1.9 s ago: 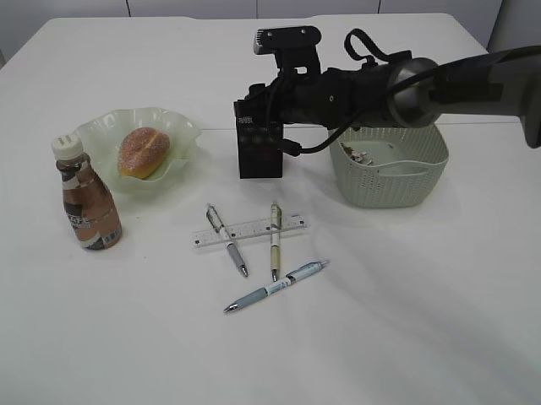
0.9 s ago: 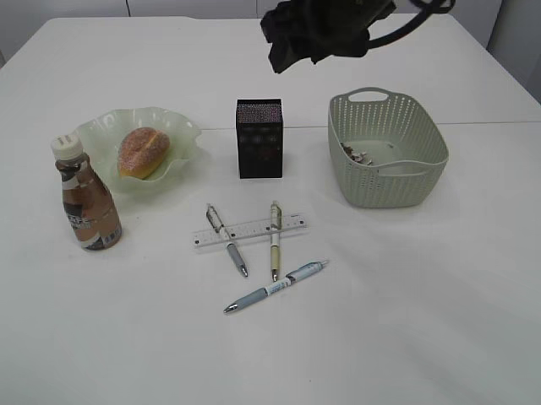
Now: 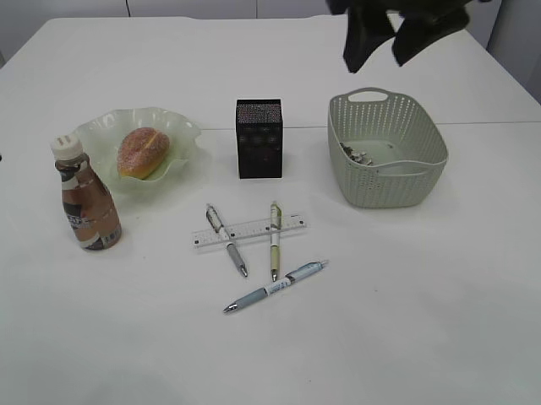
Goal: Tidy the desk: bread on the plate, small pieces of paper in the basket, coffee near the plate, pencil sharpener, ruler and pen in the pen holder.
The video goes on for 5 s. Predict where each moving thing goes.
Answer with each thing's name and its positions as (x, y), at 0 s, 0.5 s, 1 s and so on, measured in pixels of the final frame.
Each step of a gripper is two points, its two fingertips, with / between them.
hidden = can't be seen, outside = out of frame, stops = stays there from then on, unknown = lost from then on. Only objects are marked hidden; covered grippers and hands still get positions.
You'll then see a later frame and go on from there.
robot's left gripper: outside (57, 161)/(81, 181) (154, 163)/(179, 199) (208, 200)/(228, 234) (253, 200)/(267, 233) (259, 212)/(270, 244) (256, 210)/(266, 241) (259, 207)/(270, 238) (253, 216)/(263, 246) (259, 215)/(270, 244) (257, 216)/(268, 245)
robot's right gripper: (351, 65)/(393, 59) (444, 114)/(494, 105) outside outside outside outside outside outside stops

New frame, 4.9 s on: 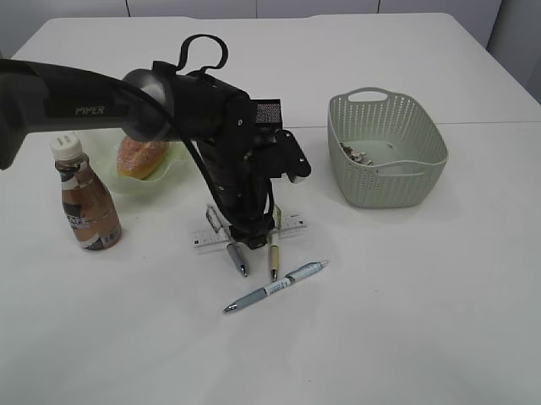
clear plastic ruler: (249, 230) (249, 230) (251, 233) (251, 233) (263, 208) (260, 188) (269, 178) (281, 152) (299, 103) (316, 52) (304, 32)
robot's left gripper: (259, 216)/(270, 246) (252, 220)/(264, 248) (257, 235)/(265, 251) (258, 236)/(264, 250) (269, 210)/(278, 222) (264, 193)/(278, 200) (280, 180)/(295, 185) (287, 158)/(303, 162) (314, 111)/(330, 115) (324, 58)/(340, 63) (312, 35)/(328, 40)

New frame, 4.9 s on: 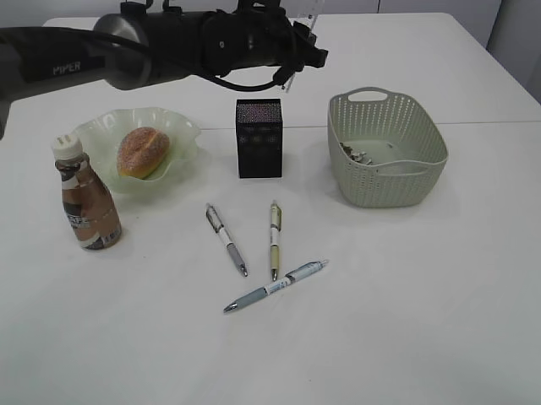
clear plastic ruler: (305, 31) (296, 38) (290, 44) (279, 51) (275, 56) (276, 59) (277, 62) (278, 70) (266, 129) stops
robot's left gripper: (313, 36)/(330, 42) (303, 43)/(319, 49) (292, 49)/(307, 56) (278, 44)/(293, 50) (283, 64)/(297, 69) (283, 64)/(298, 69) (285, 64)/(300, 68) (288, 64)/(307, 69) (290, 65)/(310, 70) (275, 50)/(297, 56) (219, 5)/(244, 9)

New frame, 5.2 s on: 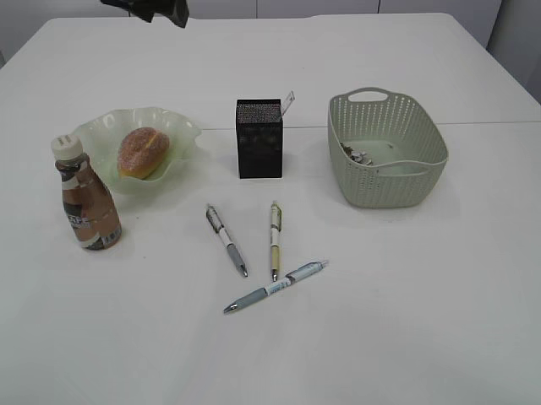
robot's left gripper: (174, 14)/(202, 18) (153, 63)/(184, 60) (199, 118)/(230, 113) (207, 161)/(236, 156) (211, 200)/(237, 194) (218, 206)/(243, 199) (222, 226)/(245, 220) (222, 228)/(244, 222) (222, 228)/(244, 222) (222, 228)/(243, 223) (220, 235)/(241, 230)

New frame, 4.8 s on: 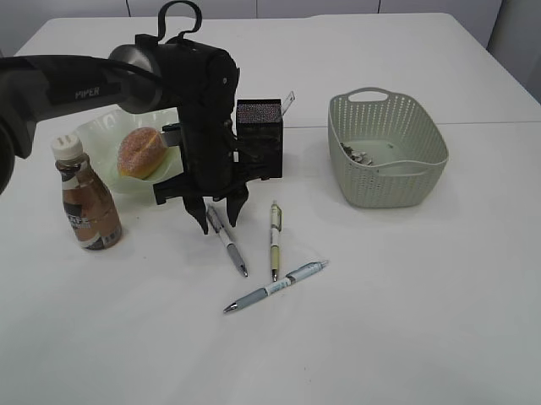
white pen with grey grip: (227, 240) (227, 240) (227, 240) (227, 240) (227, 240) (227, 240) (225, 240) (216, 237) (219, 221) (224, 165) (228, 98)
robot's left gripper: (220, 230)/(242, 224) (221, 237)/(241, 232) (223, 235)/(243, 230) (224, 235)/(242, 230) (229, 237)/(247, 232) (229, 243)/(245, 240) (234, 241)/(239, 241) (228, 238)/(232, 238) (231, 221)/(236, 222) (226, 176)/(231, 177) (228, 110)/(233, 110)

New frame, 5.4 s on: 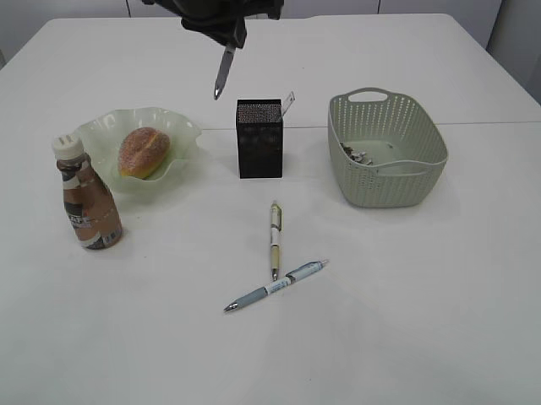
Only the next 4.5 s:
white pen with grey grip: (232, 45) (251, 32) (270, 20) (273, 23) (265, 44) (263, 59) (261, 63) (260, 67) (261, 101) (263, 129)
robot's left gripper: (248, 41)/(254, 42) (290, 27)/(295, 28) (315, 9)/(320, 9) (283, 17)/(288, 17) (286, 53)/(290, 53) (281, 62)/(285, 62) (277, 72)/(281, 72) (277, 72)/(281, 72) (274, 72)/(284, 73) (270, 72)/(287, 74)

